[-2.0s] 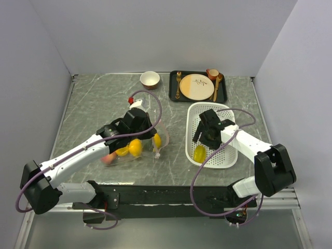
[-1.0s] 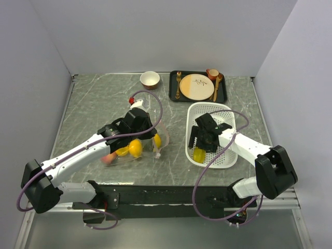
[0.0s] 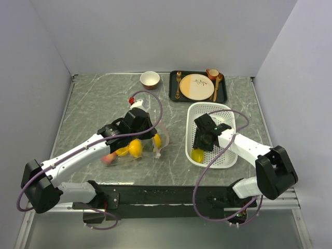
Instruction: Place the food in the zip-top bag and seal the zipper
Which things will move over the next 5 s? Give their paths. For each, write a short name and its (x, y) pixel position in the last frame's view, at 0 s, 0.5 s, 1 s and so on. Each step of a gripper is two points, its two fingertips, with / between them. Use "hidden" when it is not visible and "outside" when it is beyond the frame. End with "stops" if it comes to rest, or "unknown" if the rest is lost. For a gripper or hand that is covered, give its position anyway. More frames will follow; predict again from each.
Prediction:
yellow-green starfruit: (198, 154) (197, 144) (182, 138) (166, 138) (156, 139) (147, 142) (139, 146) stops
robot's right gripper: (195, 148)/(203, 150) (195, 136)/(203, 138) (179, 129)/(185, 132) (161, 129)/(167, 132) (152, 130)/(158, 133) (145, 130)/(153, 133) (155, 128)/(167, 131) (179, 132)/(192, 136) (178, 136)/(188, 139) (170, 138)/(178, 140) (164, 144)/(170, 147)

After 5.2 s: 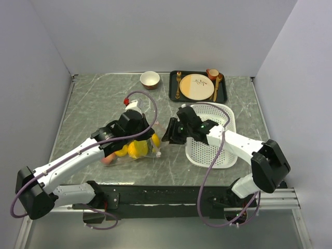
yellow-green starfruit: (141, 147) (140, 147) (139, 148) (139, 148) (142, 148) (146, 149) stops
robot's left gripper: (154, 131)/(154, 131) (152, 131)/(152, 131) (151, 131)/(151, 131) (151, 131)/(151, 131) (158, 134)/(158, 134) (160, 137)/(162, 137) (146, 134)/(157, 131) (145, 158)/(155, 154) (151, 166)/(159, 161) (149, 163)/(155, 157) (152, 161)/(155, 157)
robot's right gripper: (162, 140)/(169, 142) (165, 141)/(172, 143) (160, 141)/(167, 143) (162, 140)/(162, 140) (160, 138)/(160, 138) stops

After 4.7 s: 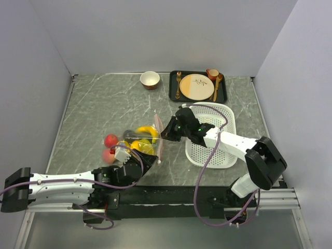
robot's left gripper: (151, 162)/(156, 156) (152, 160)/(154, 158) (152, 158)/(152, 158) (150, 157)/(150, 157) (150, 157)/(150, 157) (150, 157)/(150, 157) (149, 157)/(149, 157) (150, 158)/(150, 158) (150, 160)/(150, 160) (152, 160)/(152, 160) (153, 161)/(153, 161)
robot's right gripper: (160, 136)/(160, 136) (160, 136)/(160, 136) (161, 137)/(165, 139) (169, 149)/(175, 151) (159, 161)/(164, 161) (155, 161)/(159, 162) (153, 162)/(154, 162) (153, 160)/(153, 160) (154, 160)/(154, 160) (155, 158)/(155, 158) (156, 158)/(156, 158)

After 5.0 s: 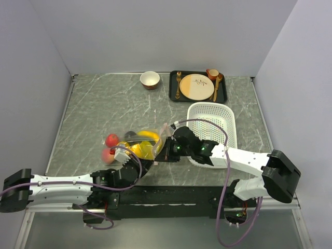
robot's left gripper: (153, 161)/(153, 161) (152, 161)/(152, 161) (153, 166)/(154, 165) (153, 165)/(156, 162) (157, 169)/(163, 170) (148, 165)/(158, 165) (151, 169)/(158, 164) (153, 163)/(157, 156) (159, 161)/(161, 156) stops
robot's right gripper: (156, 158)/(156, 158) (157, 157)/(157, 157) (157, 158)/(157, 158) (162, 158)/(162, 158) (164, 155)/(164, 155) stops

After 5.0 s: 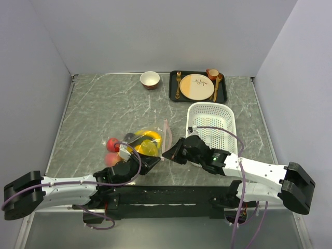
yellow-green starfruit: (149, 148) (150, 148) (150, 148) (150, 147) (151, 149) (150, 149) (150, 149) (151, 148) (152, 147) (153, 147) (159, 153)
clear zip-top bag with fruit: (139, 146) (139, 146) (139, 146) (140, 145) (141, 146) (140, 146) (141, 145) (142, 145) (142, 144) (142, 144) (147, 146)
robot's left gripper: (159, 158)/(159, 157) (159, 157)/(159, 156) (160, 157)/(160, 157) (161, 156)/(161, 156) (162, 159)/(162, 159) (156, 158)/(156, 158) (152, 161)/(152, 161) (151, 162)/(151, 162) (151, 162)/(151, 162) (151, 163)/(151, 163) (150, 165)/(157, 161)
robot's right gripper: (164, 155)/(164, 155) (164, 156)/(164, 156) (164, 156)/(164, 156) (166, 153)/(166, 153) (168, 149)/(168, 149) (169, 142)/(169, 142) (171, 136)/(171, 136) (175, 126)/(175, 126) (178, 119)/(178, 119) (177, 120)/(177, 120) (182, 112)/(192, 114)

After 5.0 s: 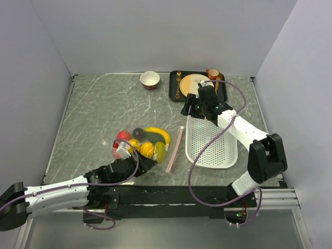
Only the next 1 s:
robot's left gripper: (150, 165)/(156, 162) (141, 154)/(154, 150) (127, 132)/(144, 129)
robot's right gripper: (181, 112)/(191, 114) (205, 111)/(221, 117) (228, 121)/(243, 131)

